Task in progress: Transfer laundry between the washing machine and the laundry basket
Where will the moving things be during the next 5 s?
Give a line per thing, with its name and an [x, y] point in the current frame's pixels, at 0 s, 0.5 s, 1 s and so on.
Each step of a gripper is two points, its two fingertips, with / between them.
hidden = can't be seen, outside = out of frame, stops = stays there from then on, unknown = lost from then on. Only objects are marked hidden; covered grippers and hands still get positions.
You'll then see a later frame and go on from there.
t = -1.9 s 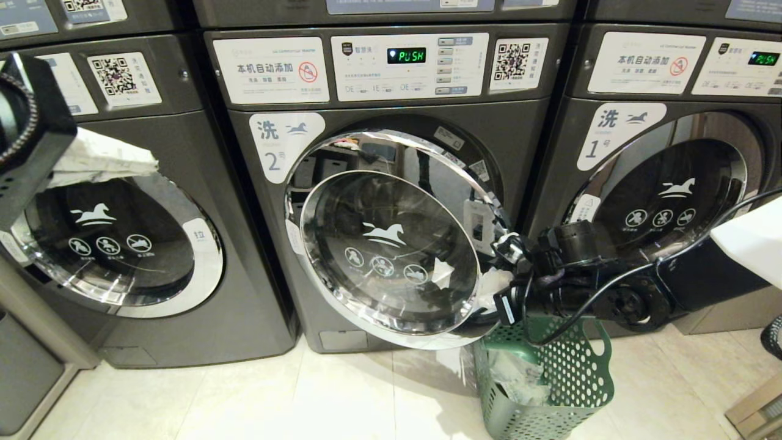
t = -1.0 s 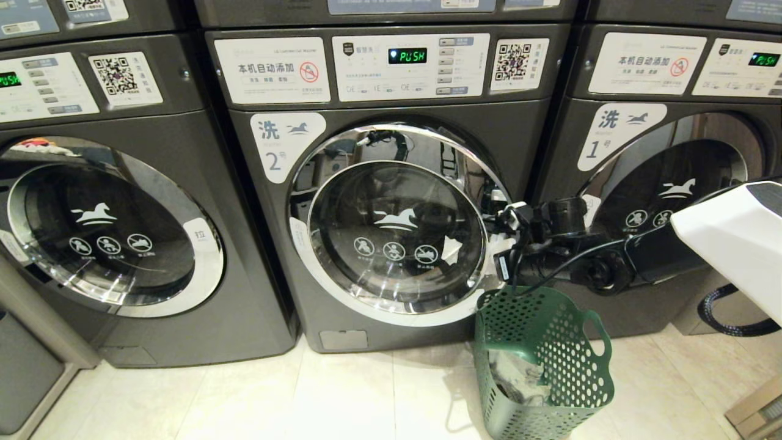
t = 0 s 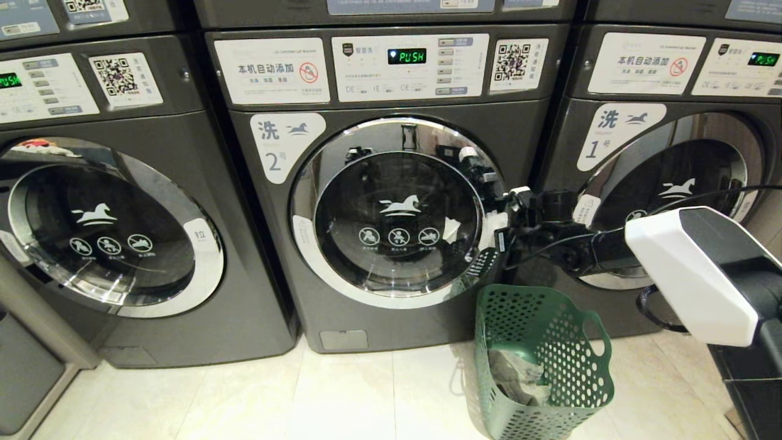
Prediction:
robot's right gripper: [498, 228]/[499, 228] [493, 225]/[494, 225] [494, 229]/[495, 229] [496, 224]/[498, 224] [497, 213]/[499, 213] [500, 206]/[502, 206] [502, 207]/[503, 207] [502, 211]/[503, 211] [505, 236]/[506, 236] [512, 247]/[514, 247] [514, 244]/[515, 244]

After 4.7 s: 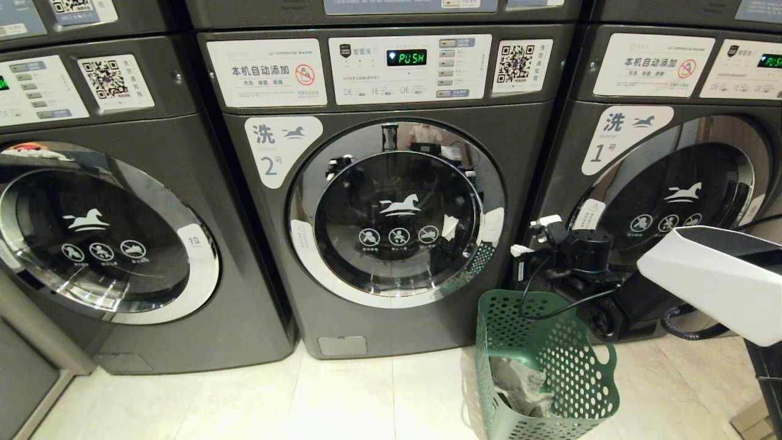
robot's right gripper: [514, 247]/[516, 247] [511, 232]/[513, 232] [503, 212]/[505, 212] [497, 219]/[499, 219] [499, 219]/[500, 219] [497, 211]/[499, 211] [497, 210]/[499, 210] [498, 211]/[499, 211] [499, 244]/[500, 244] [531, 337]/[533, 336] [617, 381]/[619, 380]

